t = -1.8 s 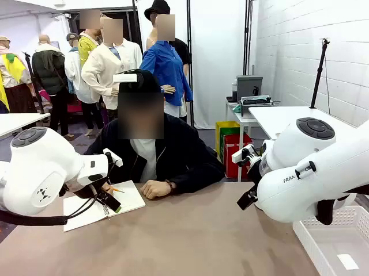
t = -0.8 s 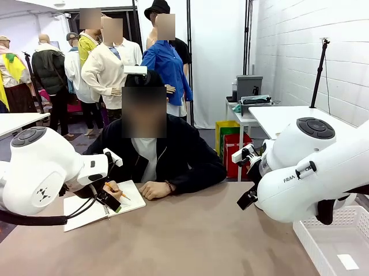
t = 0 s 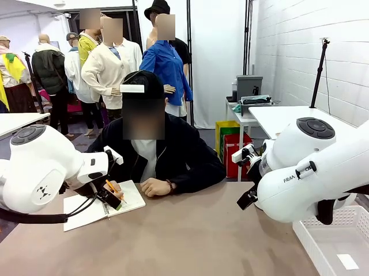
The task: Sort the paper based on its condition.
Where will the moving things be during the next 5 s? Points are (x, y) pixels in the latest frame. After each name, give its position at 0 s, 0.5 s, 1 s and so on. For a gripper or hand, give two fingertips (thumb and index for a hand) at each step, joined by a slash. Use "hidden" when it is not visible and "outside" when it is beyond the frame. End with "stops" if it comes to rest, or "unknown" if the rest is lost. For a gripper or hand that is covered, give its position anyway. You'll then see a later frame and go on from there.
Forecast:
orange pencil: (116, 191) (122, 188) (125, 185) (126, 186) (125, 186) (124, 186) (124, 186) stops
hand on the left: (122, 194)/(121, 198) (128, 190)/(128, 195) (131, 188)/(133, 193) (131, 188)/(133, 194) (131, 188)/(133, 194) (130, 188)/(132, 194) (129, 188)/(132, 194) (129, 188)/(131, 194) stops
hand on the right: (141, 186)/(142, 191) (141, 187)/(139, 195) (141, 188)/(138, 197) stops
robot's left gripper: (122, 210)/(105, 198) (130, 199)/(115, 187) (118, 182)/(107, 169) (105, 148)/(96, 136) (84, 146)/(74, 133) (52, 137)/(35, 124) (59, 123)/(41, 111) (61, 119)/(44, 107) (61, 119)/(44, 107) (61, 120)/(43, 109) (49, 119)/(30, 111)
robot's right gripper: (261, 195)/(242, 208) (247, 198)/(225, 209) (235, 170)/(213, 181) (235, 132)/(211, 140) (248, 111)/(224, 118) (258, 108)/(233, 114) (268, 104)/(243, 107) stops

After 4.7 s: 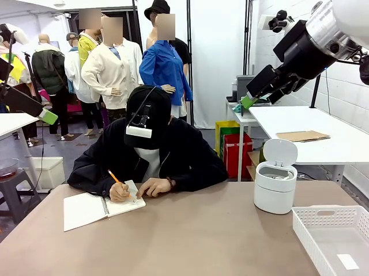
robot's left gripper: (57, 123)/(39, 113) (45, 117)/(25, 107) stops
robot's right gripper: (270, 102)/(244, 105) (270, 102)/(244, 105) (270, 102)/(244, 105) (269, 103)/(244, 106) (262, 108)/(236, 113) (262, 108)/(236, 114) (262, 108)/(236, 114) (262, 108)/(236, 114) (260, 105)/(234, 110) (254, 98)/(228, 102) (255, 97)/(229, 102)

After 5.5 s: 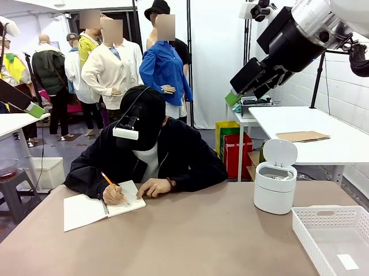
white spiral notebook: (104, 205) (104, 205) (104, 205) (104, 205) (119, 201) stops
orange pencil: (115, 188) (115, 188) (114, 188) (93, 192) (100, 202) (101, 209) stops
white sheet of paper: (123, 198) (123, 198) (123, 198) (123, 198) (138, 201) (138, 201) (134, 196) (131, 191) (132, 180) (135, 179) (150, 182)
hand on the left: (121, 190)/(123, 197) (121, 190)/(122, 197) (120, 190)/(122, 197) (97, 198)/(92, 206) (99, 209)/(89, 218) (113, 203)/(110, 215) stops
hand on the right: (141, 188)/(137, 198) (141, 188)/(137, 198) (141, 188)/(137, 198) (129, 190)/(134, 194) (141, 193)/(144, 201) (122, 206)/(123, 215) (131, 199)/(130, 206) (139, 191)/(136, 198) (142, 184)/(139, 187) (147, 184)/(144, 188) (160, 184)/(153, 192)

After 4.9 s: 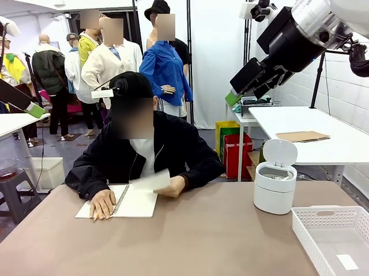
white sheet of paper: (150, 182) (149, 186) (146, 181) (137, 168) (134, 165) (148, 168) (175, 178) (204, 206) (216, 217) stops
hand on the left: (115, 204)/(112, 214) (115, 204)/(112, 214) (117, 184)/(113, 202) (122, 155)/(123, 174) (126, 158)/(136, 166) (126, 160)/(138, 174) (121, 160)/(137, 178) (116, 171)/(124, 184) (114, 176)/(119, 187) (114, 175)/(116, 185) (103, 205)/(99, 215)
hand on the right: (160, 184)/(153, 192) (161, 185)/(153, 193) (155, 183)/(152, 190) (140, 166)/(141, 172) (136, 152)/(127, 153) (143, 157)/(140, 156) (160, 167)/(169, 173) (185, 199)/(196, 199) (164, 198)/(163, 204) (161, 196)/(160, 202) (151, 196)/(150, 202)
robot's right gripper: (255, 97)/(229, 102) (255, 97)/(229, 102) (255, 97)/(229, 102) (255, 97)/(229, 102) (255, 97)/(229, 102) (255, 97)/(229, 102) (255, 97)/(229, 102) (255, 97)/(229, 102) (255, 97)/(229, 102) (255, 100)/(230, 104) (256, 112)/(231, 115)

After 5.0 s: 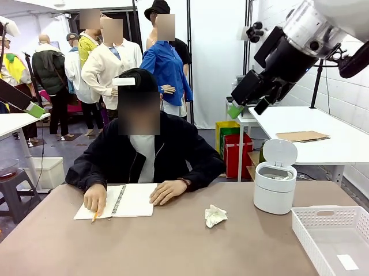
white spiral notebook: (118, 201) (98, 204) stops
orange pencil: (98, 209) (107, 172) (117, 189) stops
white sheet of paper: (216, 216) (216, 216) (216, 216) (216, 216) (216, 216) (216, 216) (216, 216) (216, 216) (215, 217) (212, 216) (207, 215)
hand on the left: (103, 205)/(99, 215) (110, 165)/(113, 175) (122, 191)/(125, 199) (123, 191)/(125, 199) (123, 191)/(125, 200) (123, 191)/(126, 200) (122, 192)/(125, 200) (122, 192)/(124, 200) (122, 192)/(124, 199) (124, 191)/(126, 199) (124, 191)/(127, 198)
hand on the right: (151, 196)/(150, 202) (131, 195)/(132, 200) (131, 197)/(131, 202) stops
robot's right gripper: (256, 112)/(231, 115) (255, 145)/(233, 146) (246, 171)/(229, 179) (235, 181)/(226, 193) (232, 180)/(222, 192) (230, 182)/(222, 196) (224, 194)/(219, 208) (218, 207)/(216, 221) (216, 213)/(216, 228) (216, 213)/(216, 228) (215, 216)/(214, 226)

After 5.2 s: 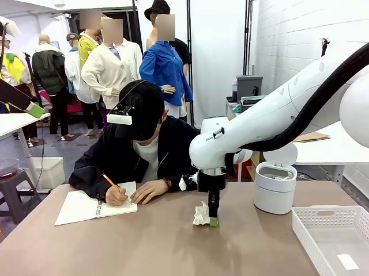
white spiral notebook: (98, 204) (98, 204) (98, 204) (98, 204) (98, 204) (98, 204) (98, 204) (98, 204) (101, 203) (108, 203) (115, 203)
orange pencil: (118, 189) (117, 189) (116, 190) (117, 190) (116, 190) (115, 190) (114, 190) (114, 190) (113, 192) (109, 198) (104, 204)
white sheet of paper: (204, 214) (204, 214) (203, 214) (199, 215) (198, 215) (197, 214) (196, 214) (198, 200) (211, 186) (236, 174) (261, 163)
hand on the left: (124, 191)/(127, 198) (124, 191)/(126, 198) (123, 191)/(126, 198) (124, 191)/(126, 198) (123, 191)/(126, 198) (122, 191)/(125, 198) (121, 191)/(124, 198) (121, 191)/(123, 198) (120, 193)/(122, 200) (118, 197)/(118, 206) (116, 201)/(115, 211)
hand on the right: (131, 197)/(131, 202) (131, 197)/(131, 202) (131, 197)/(131, 202) (131, 197)/(131, 202) (131, 197)/(131, 202) (131, 197)/(131, 202) (131, 197)/(131, 202) (131, 197)/(131, 202) (131, 198)/(131, 204) (130, 201)/(130, 208) (128, 205)/(129, 212)
robot's right gripper: (214, 217)/(213, 226) (214, 217)/(212, 227) (214, 219)/(213, 225) (212, 220)/(211, 224) (208, 214)/(207, 219) (208, 215)/(208, 220) (207, 218)/(207, 218) (204, 213)/(204, 213) (230, 183)/(230, 183) (275, 164)/(275, 164) (288, 157)/(288, 157)

